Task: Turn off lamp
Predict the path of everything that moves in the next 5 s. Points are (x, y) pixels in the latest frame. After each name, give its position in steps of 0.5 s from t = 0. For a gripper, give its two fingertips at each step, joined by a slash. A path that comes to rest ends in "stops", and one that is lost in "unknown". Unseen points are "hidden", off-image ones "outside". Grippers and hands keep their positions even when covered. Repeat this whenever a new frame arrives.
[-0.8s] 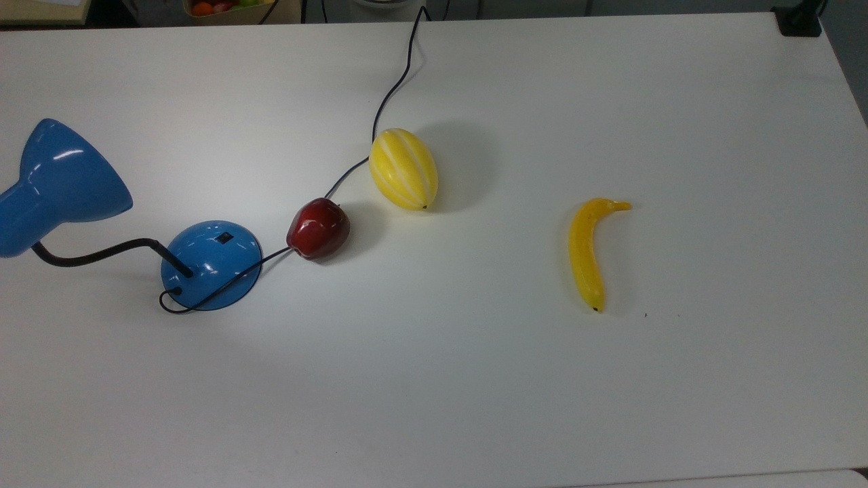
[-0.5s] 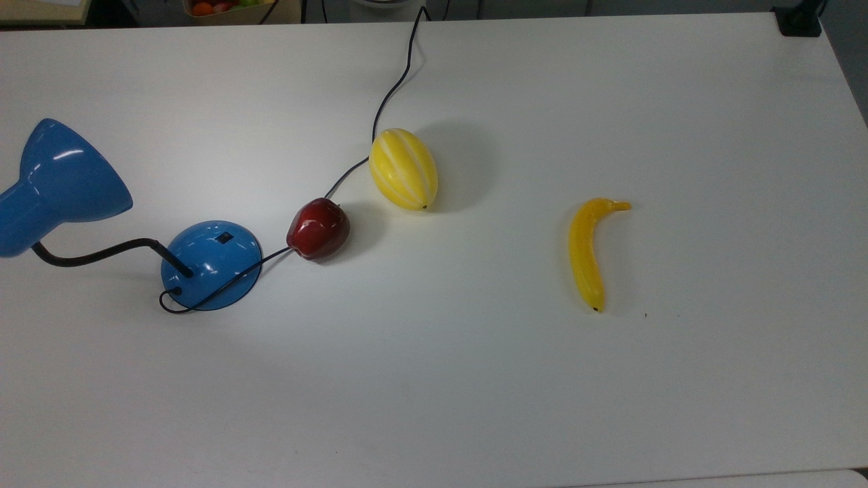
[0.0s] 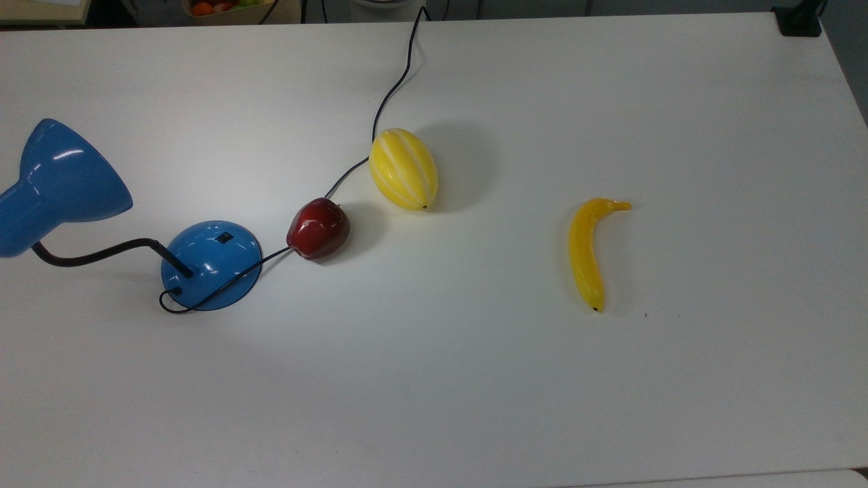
gripper: outside outside outside/(309, 5) (221, 40)/(289, 47) (235, 63)/(271, 67) (220, 103)/(221, 103) (193, 174)/(193, 174) (196, 203)/(196, 203) (207, 215)/(208, 215) (223, 226)/(224, 226) (230, 229)/(230, 229)

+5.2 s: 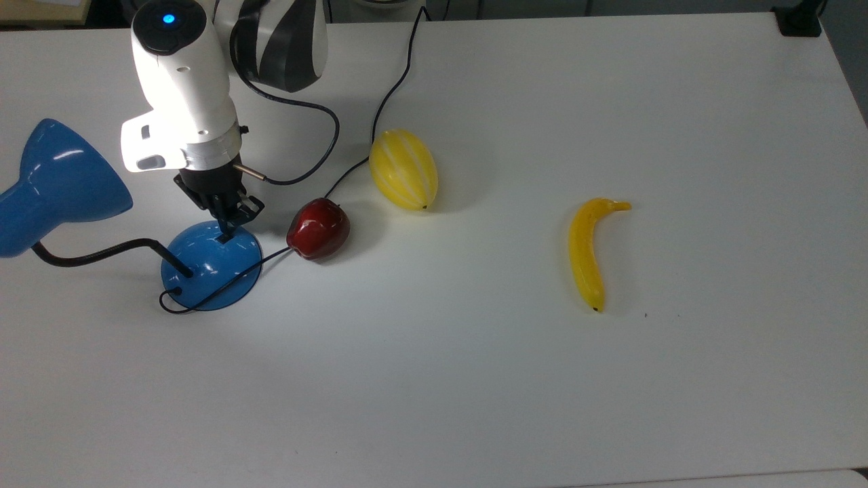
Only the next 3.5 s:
gripper: (231, 229)/(231, 229) (232, 230)/(232, 230) (232, 230)/(232, 230) (225, 224)/(226, 224) (240, 166)/(241, 166) (310, 58)/(310, 58) (326, 35)/(328, 36) (296, 14)/(337, 17)

